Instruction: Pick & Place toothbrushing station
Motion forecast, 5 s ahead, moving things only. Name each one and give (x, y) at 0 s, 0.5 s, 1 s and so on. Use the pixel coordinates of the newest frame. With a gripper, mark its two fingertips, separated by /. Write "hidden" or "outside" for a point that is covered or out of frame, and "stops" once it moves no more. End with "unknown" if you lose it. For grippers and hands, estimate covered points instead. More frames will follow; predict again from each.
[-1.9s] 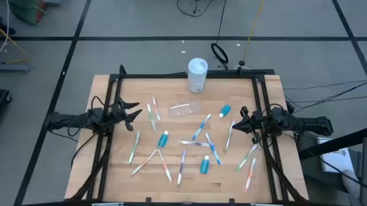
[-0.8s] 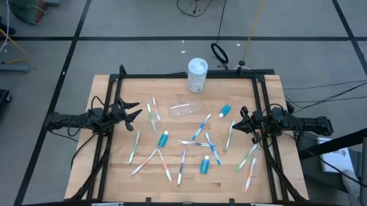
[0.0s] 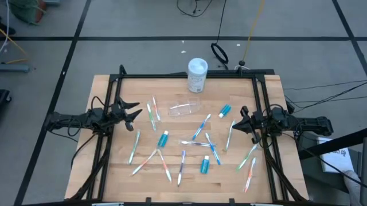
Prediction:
robot's left gripper: (140, 104)/(143, 110) (139, 103)/(142, 109) (136, 96)/(139, 103) (147, 109)/(147, 116) (151, 119)/(150, 125) (160, 122)/(158, 127) (159, 120)/(157, 126) (156, 123)/(154, 128) (153, 122)/(151, 128) (153, 123)/(151, 129) (150, 126)/(147, 132)

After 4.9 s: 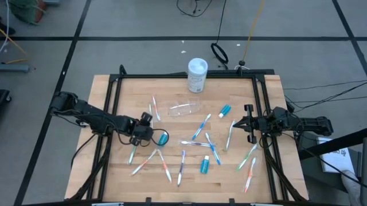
green and white toothbrush: (151, 117) (151, 117) (151, 117) (151, 117) (149, 117) (147, 117) hidden hidden hidden (171, 101) (172, 101)
robot's left gripper: (150, 126)/(147, 131) (158, 127)/(156, 133) (158, 122)/(156, 128) (153, 124)/(150, 129) (153, 127)/(149, 130) (153, 128)/(152, 129) (171, 128)/(171, 128) (185, 99)/(185, 100) (176, 95)/(177, 96) (174, 94)/(175, 95) (171, 93)/(174, 97)

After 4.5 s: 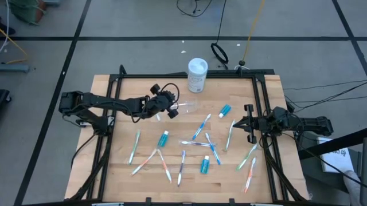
robot's left gripper: (174, 94)/(175, 95) (171, 93)/(174, 97) (162, 91)/(166, 97) (153, 91)/(158, 97) (155, 92)/(159, 98) (155, 92)/(159, 98) (159, 101)/(162, 107) (162, 121)/(165, 126) (162, 128)/(167, 132) stops
robot's right gripper: (232, 128)/(232, 128) (232, 128)/(232, 128) (232, 128)/(232, 128) (234, 126)/(234, 126) (233, 121)/(233, 121) (204, 127)/(204, 127) (200, 126)/(200, 126) stops

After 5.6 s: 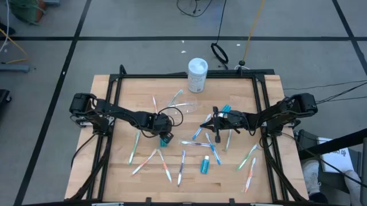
small teal bottle with white cap: (163, 139) (162, 140) (162, 140) (162, 140) (162, 140) (162, 140) (166, 132) (173, 119) (179, 106) stops
robot's left gripper: (163, 129)/(167, 133) (159, 130)/(164, 133) (164, 124)/(167, 130) (166, 127)/(163, 133) (162, 129)/(157, 133) (163, 132)/(158, 136) (160, 134)/(157, 136) (175, 125)/(171, 126) (182, 97)/(179, 98) (178, 94)/(176, 94) (180, 93)/(176, 96)

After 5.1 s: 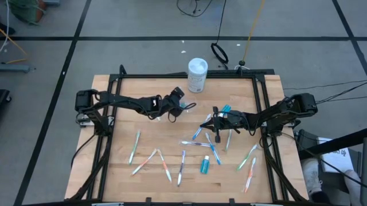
robot's left gripper: (180, 93)/(177, 96) (181, 93)/(179, 96) (164, 85)/(165, 89) (144, 88)/(146, 91) stops
robot's right gripper: (200, 126)/(200, 126) (200, 126)/(200, 126) (199, 125)/(199, 125) (200, 120)/(200, 120) (200, 122)/(201, 118) (205, 120)/(208, 118) (205, 121)/(208, 121) (205, 120)/(208, 121) (204, 121)/(207, 121) (203, 120)/(206, 120) (201, 122)/(203, 122)

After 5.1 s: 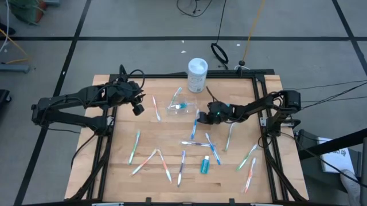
robot's left gripper: (144, 91)/(146, 94) (144, 91)/(146, 94) (144, 91)/(146, 94) (144, 91)/(146, 94) (144, 91)/(146, 94) (144, 91)/(146, 94) (154, 104)/(155, 107) (178, 113)/(180, 116) (189, 125)/(189, 129) (193, 120)/(194, 128) (194, 122)/(194, 126)
robot's right gripper: (201, 121)/(202, 121) (192, 119)/(192, 119) (192, 130)/(192, 128) (195, 128)/(193, 122) (195, 130)/(193, 124) (195, 130)/(195, 129) (190, 137)/(190, 136) (188, 138)/(188, 138) (189, 134)/(188, 134) (187, 137)/(187, 137) (186, 136)/(185, 136)

